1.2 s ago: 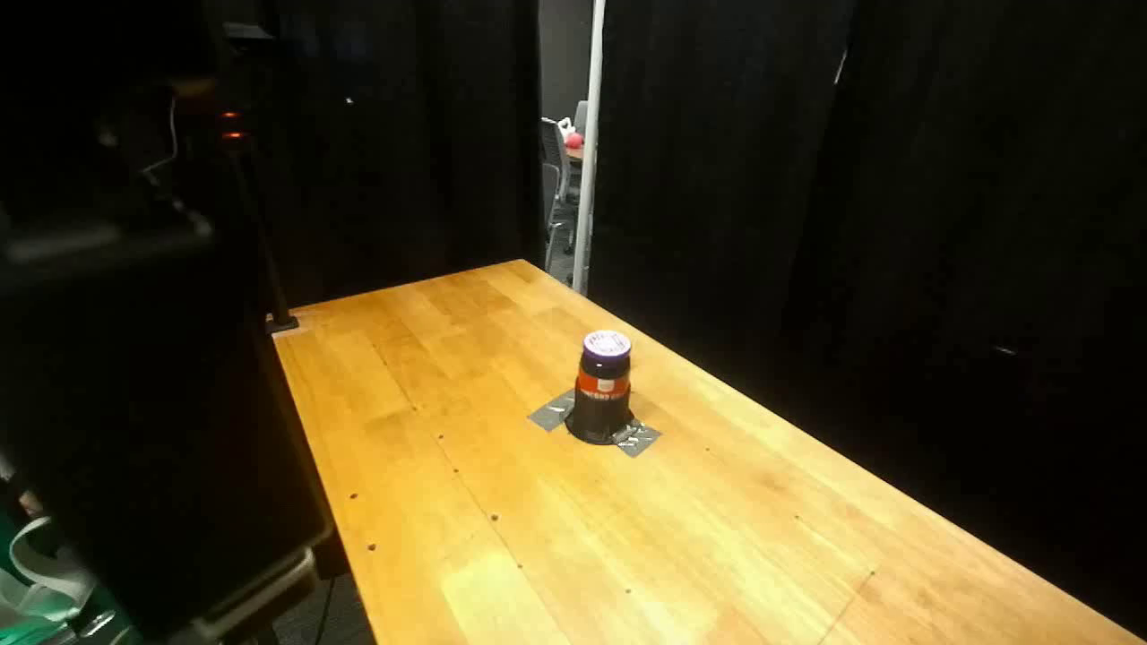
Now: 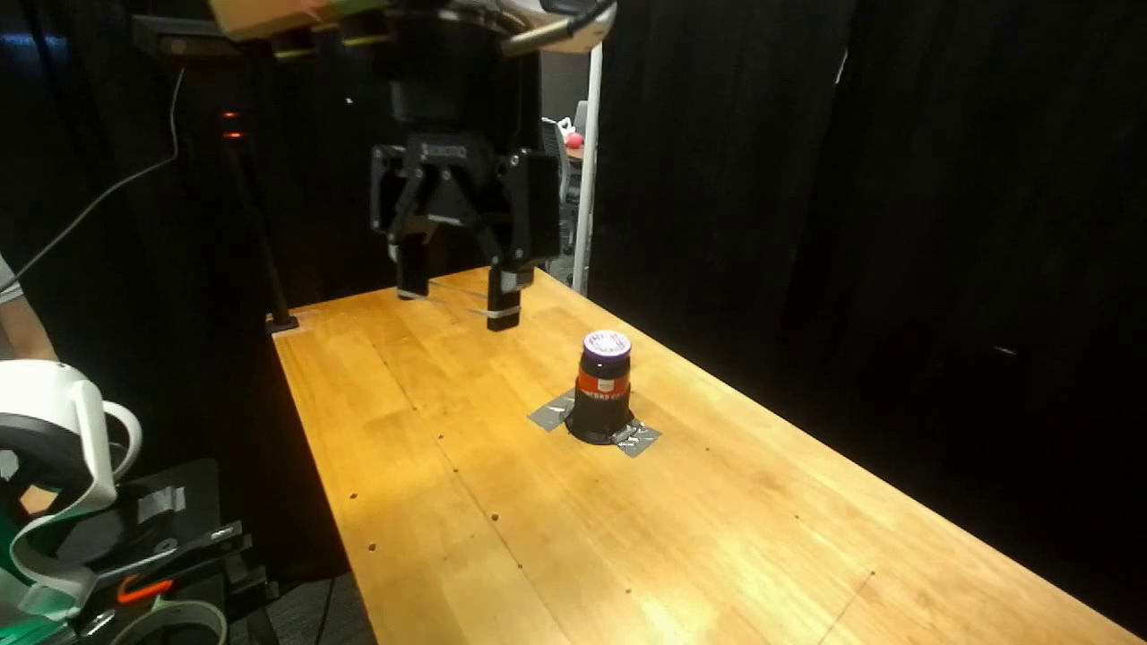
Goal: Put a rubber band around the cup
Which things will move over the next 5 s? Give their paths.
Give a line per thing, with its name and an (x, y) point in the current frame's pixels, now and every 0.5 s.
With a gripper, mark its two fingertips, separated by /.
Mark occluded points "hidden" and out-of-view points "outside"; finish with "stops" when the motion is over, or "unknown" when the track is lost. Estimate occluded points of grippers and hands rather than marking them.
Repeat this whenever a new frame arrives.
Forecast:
thin rubber band: (459, 299) (531, 294) (595, 293) (605, 311) (616, 328) (622, 339) (617, 348) (610, 356) (606, 368) (603, 379) (603, 383)
gripper: (503, 330)/(417, 301) (586, 301)/(520, 279) (623, 313)/(566, 291) (626, 330)/(573, 310) (643, 345)/(591, 327) (650, 353)/(598, 335) (643, 365)/(592, 346) (633, 375)/(580, 353) (624, 393)/(571, 365) (604, 398)/(580, 385) (606, 392)/(604, 391)

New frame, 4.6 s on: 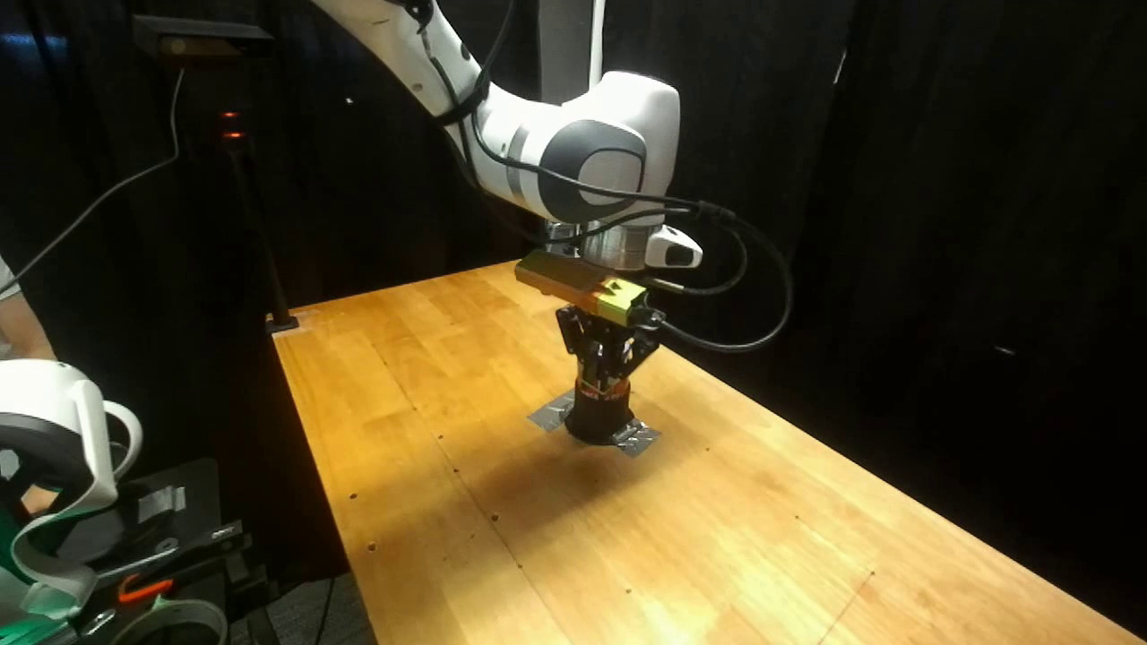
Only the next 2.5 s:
gripper: (605, 397)/(586, 387) (605, 393)/(602, 392) (589, 384)/(586, 383) (597, 364)/(594, 362) (590, 359)/(587, 357) (599, 354)/(595, 352)

